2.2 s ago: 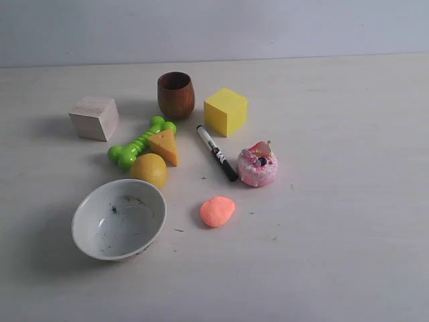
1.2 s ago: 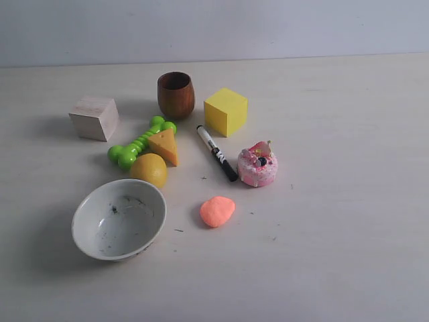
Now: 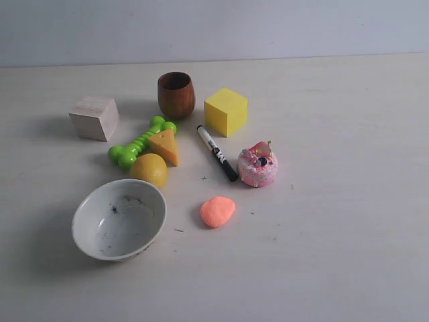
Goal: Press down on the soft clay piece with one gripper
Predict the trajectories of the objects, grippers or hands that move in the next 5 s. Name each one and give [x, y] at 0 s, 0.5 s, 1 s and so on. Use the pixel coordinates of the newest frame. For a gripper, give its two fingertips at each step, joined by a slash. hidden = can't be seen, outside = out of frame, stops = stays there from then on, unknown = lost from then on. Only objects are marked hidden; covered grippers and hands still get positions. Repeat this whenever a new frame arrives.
robot's right gripper: outside outside outside [256, 141]/[256, 141] [240, 177]/[241, 177] [205, 193]/[206, 193] [191, 183]/[191, 183] [195, 183]/[196, 183] [215, 200]/[216, 200] [213, 205]/[214, 205] [219, 204]/[220, 204]

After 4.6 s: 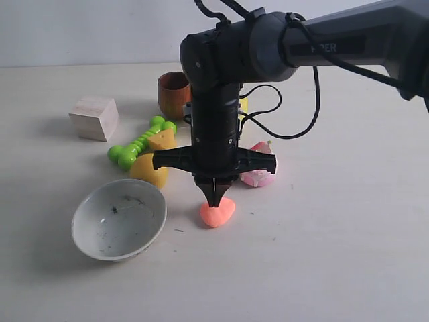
salmon-pink clay piece: [217, 211] [217, 211] [216, 211] [215, 211] [214, 212] [212, 213] [212, 213] [211, 213] [211, 213] [202, 205] [205, 209]
robot's right gripper: [214, 204]/[215, 204] [220, 203]/[220, 203] [219, 207]/[220, 207] [216, 213]/[216, 213] [214, 214]/[214, 214] [212, 216]/[213, 216] [212, 217]/[212, 217] [211, 217]/[211, 217] [211, 214]/[211, 214] [203, 205]/[204, 205] [208, 207]/[208, 207]

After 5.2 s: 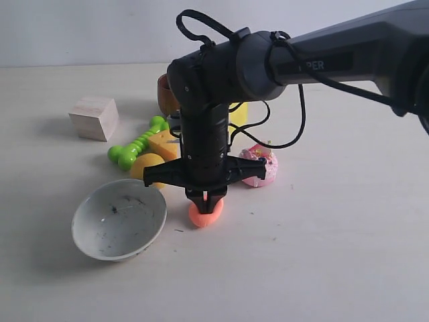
robot's right gripper: [204, 209]/[210, 209] [198, 211]/[218, 210] [199, 210]/[221, 209] [210, 210]/[213, 209] [209, 202]/[212, 202] [221, 134]/[222, 134] [243, 101]/[243, 101] [309, 12]/[309, 12] [424, 42]/[425, 42] outside outside

